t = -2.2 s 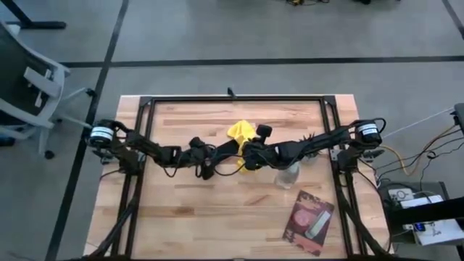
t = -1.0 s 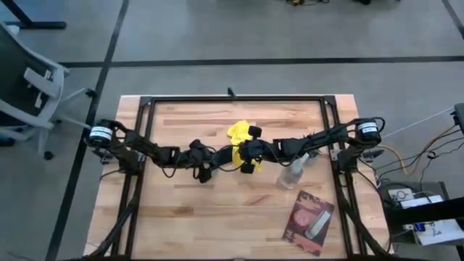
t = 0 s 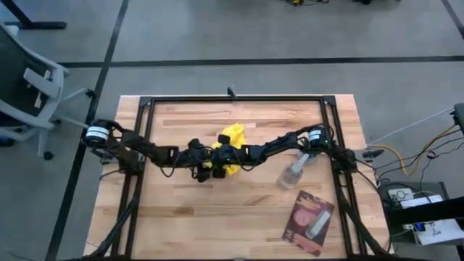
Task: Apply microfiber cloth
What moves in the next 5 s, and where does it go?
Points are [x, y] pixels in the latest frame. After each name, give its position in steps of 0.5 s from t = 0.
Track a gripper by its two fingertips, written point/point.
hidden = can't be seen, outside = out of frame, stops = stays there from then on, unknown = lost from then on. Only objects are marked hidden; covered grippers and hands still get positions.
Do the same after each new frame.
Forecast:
yellow microfiber cloth: [227, 149] [237, 147] [241, 145] [243, 145] [244, 146] [242, 146] [238, 146] [235, 147] [238, 146] [237, 149] [236, 150]
right gripper: [214, 157]/[215, 154] [220, 156]/[221, 153] [233, 150]/[233, 147] [235, 151]/[236, 148] [238, 152]/[239, 149] [236, 153]/[236, 151] [228, 155]/[229, 152] [220, 156]/[221, 153] stops

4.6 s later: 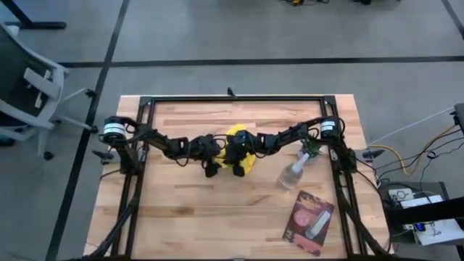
yellow microfiber cloth: [237, 149] [236, 150] [238, 147] [251, 146] [241, 152] [243, 153] [253, 151] [248, 150] [244, 149] [263, 143] [254, 146]
clear spray bottle: [291, 173] [291, 173] [291, 173] [291, 173] [291, 173] [297, 175] [303, 176] stops
right gripper: [225, 157]/[225, 154] [223, 157]/[223, 154] [225, 153]/[226, 150] [241, 149]/[242, 146] [228, 158]/[229, 155] [231, 161]/[232, 158] [241, 156]/[243, 153] [232, 154]/[234, 151] [228, 152]/[229, 149] [247, 144]/[249, 141] [237, 149]/[239, 146]

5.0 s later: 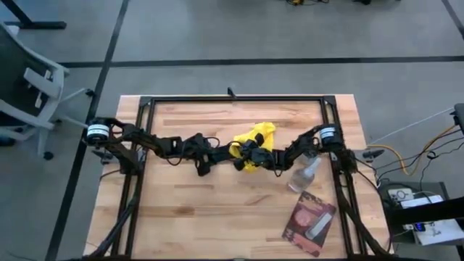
yellow microfiber cloth: [254, 146] [243, 148] [250, 145] [253, 144] [254, 143] [254, 142] [254, 142] [253, 145] stops
left gripper: [215, 164]/[211, 149] [215, 165]/[211, 149] [215, 164]/[211, 149] [214, 163]/[211, 148] [214, 162]/[211, 146] [213, 160]/[210, 144] [208, 160]/[206, 144] [205, 165]/[204, 147] [207, 166]/[207, 149] [210, 162]/[208, 145] [212, 158]/[209, 142]
right gripper: [237, 149]/[239, 146] [226, 154]/[228, 151] [237, 150]/[239, 147] [243, 147]/[245, 144] [247, 144]/[248, 141] [250, 141]/[252, 138] [252, 143]/[253, 140] [249, 154]/[250, 151] [247, 161]/[248, 157] [244, 159]/[245, 151] [240, 156]/[242, 144]

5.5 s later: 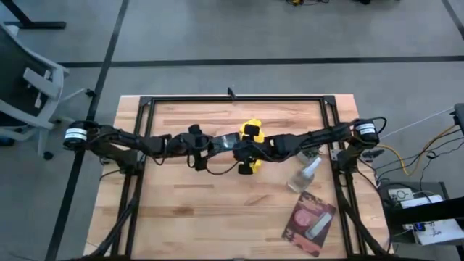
smartphone in pink case: [224, 143] [224, 147] [225, 151] [225, 152] [225, 154] [225, 154] [225, 154] [225, 154] [226, 153] [225, 160] [220, 162]
left gripper: [214, 154]/[210, 138] [214, 158]/[212, 142] [215, 160]/[213, 144] [215, 161]/[213, 144] [215, 163]/[214, 146] [215, 163]/[215, 146] [215, 165]/[215, 146] [215, 165]/[215, 146] [214, 164]/[215, 144] [212, 162]/[212, 143] [207, 158]/[206, 142]
right gripper: [236, 154]/[239, 138] [235, 156]/[237, 139] [233, 159]/[235, 140] [232, 160]/[233, 141] [231, 162]/[231, 142] [230, 162]/[229, 144] [228, 163]/[228, 146] [227, 163]/[227, 146] [226, 162]/[226, 145] [227, 168]/[227, 153] [222, 170]/[224, 155]

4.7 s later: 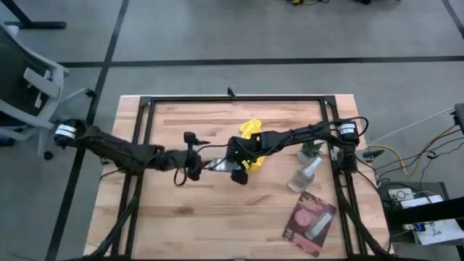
smartphone in pink case: [224, 165] [217, 159] [210, 153] [204, 150] stops
left gripper: [211, 161]/[210, 143] [205, 156]/[203, 142] [199, 152]/[196, 141] [196, 148]/[193, 139] [197, 147]/[194, 136] [196, 146]/[192, 135] stops
right gripper: [227, 173]/[228, 158] [219, 168]/[222, 153] [211, 164]/[217, 149] [204, 161]/[212, 145] [200, 161]/[208, 143] [197, 160]/[206, 141] [195, 157]/[205, 140] [194, 153]/[204, 138] [194, 153]/[204, 138] [195, 154]/[205, 138] [198, 157]/[207, 146]

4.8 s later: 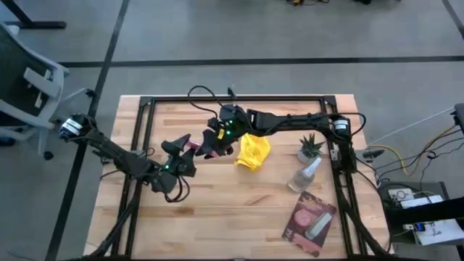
yellow microfiber cloth: [252, 145] [252, 145] [252, 145] [252, 145] [251, 145] [251, 145] [251, 145] [250, 145] [244, 149] [228, 162] [224, 164]
smartphone in pink case: [201, 149] [201, 152] [202, 156] [205, 162] [207, 166] [204, 166] [204, 166] [207, 167] [211, 172] stops
left gripper: [194, 147]/[190, 135] [195, 149]/[190, 138] [197, 155]/[192, 143] [201, 166]/[197, 151] [205, 176]/[200, 158] [203, 176]/[195, 162] [203, 176]/[194, 164] [206, 178]/[198, 164] [209, 182]/[202, 167] stops
right gripper: [196, 154]/[205, 138] [201, 161]/[210, 156] [211, 164]/[219, 163] [229, 162]/[235, 155] [243, 159]/[248, 148] [245, 159]/[250, 146] [246, 158]/[249, 149] [244, 156]/[246, 153] [235, 160]/[235, 157] [219, 170]/[219, 167] [212, 175]/[212, 172]

